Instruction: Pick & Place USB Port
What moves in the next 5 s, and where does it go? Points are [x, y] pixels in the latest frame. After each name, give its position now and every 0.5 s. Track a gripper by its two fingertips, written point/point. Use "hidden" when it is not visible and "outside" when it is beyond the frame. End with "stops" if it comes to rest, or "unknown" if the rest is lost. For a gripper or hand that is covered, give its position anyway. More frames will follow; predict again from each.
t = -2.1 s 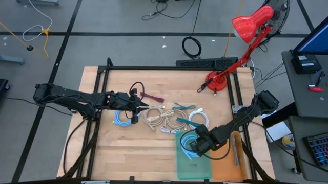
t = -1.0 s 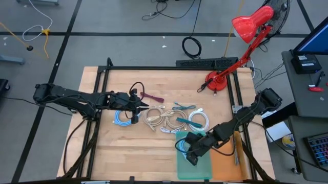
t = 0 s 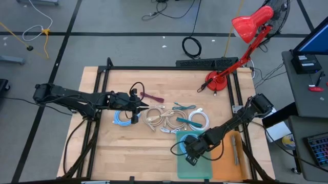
coiled blue cable: [126, 116] [126, 116] [126, 116] [126, 116] [126, 116] [126, 116] [126, 116] [125, 114] [126, 112] [140, 117] [149, 118]
robot's left gripper: [149, 106]/[149, 108] [149, 106]/[149, 108] [148, 106]/[148, 108] [139, 106]/[139, 108] [126, 120]/[126, 122] [127, 119]/[127, 127] [129, 117]/[129, 125] [124, 123]/[124, 124] [126, 121]/[126, 122] [137, 121]/[137, 121] [146, 122]/[146, 122]
robot's right gripper: [194, 155]/[194, 155] [192, 154]/[192, 154] [178, 142]/[178, 142] [176, 121]/[176, 121] [177, 116]/[177, 116] [176, 118]/[176, 118] [176, 119]/[176, 119] [176, 119]/[176, 119] [173, 119]/[174, 116] [169, 118]/[169, 114] [169, 116]/[169, 111]

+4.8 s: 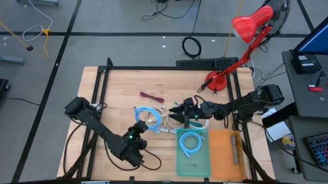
coiled blue cable: [148, 119] [150, 117] [152, 116] [152, 116] [152, 116] [163, 127] [175, 142] [184, 156] [189, 157] [193, 158] [194, 158]
robot's left gripper: [143, 121]/[142, 122] [150, 120]/[149, 121] [148, 122]/[148, 123] [148, 121]/[147, 122] [149, 121]/[148, 123] [137, 117]/[136, 122] [127, 109]/[129, 112] [130, 110]/[132, 114] stops
robot's right gripper: [169, 115]/[169, 110] [165, 118]/[165, 113] [159, 113]/[162, 106] [159, 108]/[162, 104] [161, 107]/[162, 106] [167, 112]/[167, 111] [184, 136]/[185, 136] [197, 150]/[198, 149] [202, 153]/[203, 153] [204, 152]/[209, 151] [197, 150]/[202, 148]

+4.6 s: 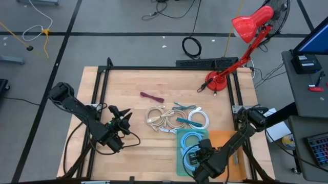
robot's left gripper: [130, 109]/[132, 112] [131, 108]/[132, 111] [132, 107]/[134, 110] [133, 107]/[136, 110] [135, 116]/[136, 120] [133, 122]/[134, 126] [133, 122]/[134, 126] [133, 122]/[134, 126] [134, 117]/[136, 121] [129, 102]/[131, 106] [138, 91]/[139, 96]
robot's right gripper: [202, 151]/[207, 149] [195, 147]/[200, 145] [182, 126]/[186, 123] [179, 104]/[183, 101] [159, 90]/[162, 86] [154, 86]/[156, 83] [154, 95]/[156, 92] [153, 97]/[155, 94] [150, 102]/[152, 99] [148, 124]/[148, 120] [155, 138]/[154, 133]

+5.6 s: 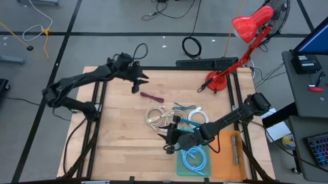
maroon cable bundle: [152, 97] [152, 97] [152, 97] [152, 96] [152, 95] [146, 94] [141, 94] [139, 98] [138, 104] [140, 109] [143, 110]
robot's left gripper: [148, 79]/[148, 83] [150, 87]/[149, 90] [148, 91]/[147, 95] [146, 94]/[146, 97] [147, 97]/[147, 97] [148, 84]/[148, 84] [140, 92]/[140, 92] [135, 102]/[135, 103] [134, 106]/[134, 107] [142, 111]/[142, 112] [145, 111]/[145, 111]
robot's right gripper: [158, 133]/[159, 128] [158, 130]/[160, 125] [158, 130]/[160, 125] [158, 130]/[160, 125] [158, 130]/[160, 125] [158, 130]/[159, 125] [153, 128]/[155, 122] [145, 111]/[146, 105] stops

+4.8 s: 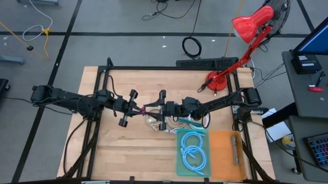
maroon cable bundle: [143, 110] [143, 109] [144, 107] [144, 107] [144, 109] [160, 115] [194, 130] hidden [232, 149] stops
robot's left gripper: [145, 113]/[145, 113] [146, 108]/[146, 108] [146, 108]/[146, 108] [146, 107]/[145, 109] [143, 110]/[141, 115] [136, 110]/[134, 115] [137, 109]/[135, 114] [138, 108]/[136, 113] stops
robot's right gripper: [144, 112]/[144, 106] [144, 111]/[144, 105] [144, 109]/[144, 106] [144, 108]/[144, 107] [144, 108]/[144, 107] [159, 115]/[159, 114] [192, 128]/[193, 128] [225, 133]/[226, 133] [227, 144]/[228, 144] [233, 145]/[234, 145] [231, 146]/[233, 146]

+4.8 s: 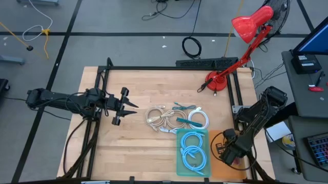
robot's left gripper: [138, 107]/[137, 112] [138, 107]/[137, 112] [138, 107]/[137, 112] [138, 107]/[137, 112] [138, 107]/[137, 112] [138, 99]/[137, 105] [147, 102]/[146, 107] [147, 105]/[146, 109] [149, 108]/[148, 112] [154, 114]/[153, 118] [155, 116]/[154, 119]
robot's right gripper: [232, 146]/[233, 146] [231, 146]/[235, 145] [220, 145]/[223, 144] [197, 127]/[197, 125] [177, 102]/[178, 100] [160, 100]/[160, 98] [161, 100]/[161, 98] [164, 100]/[165, 97] stops

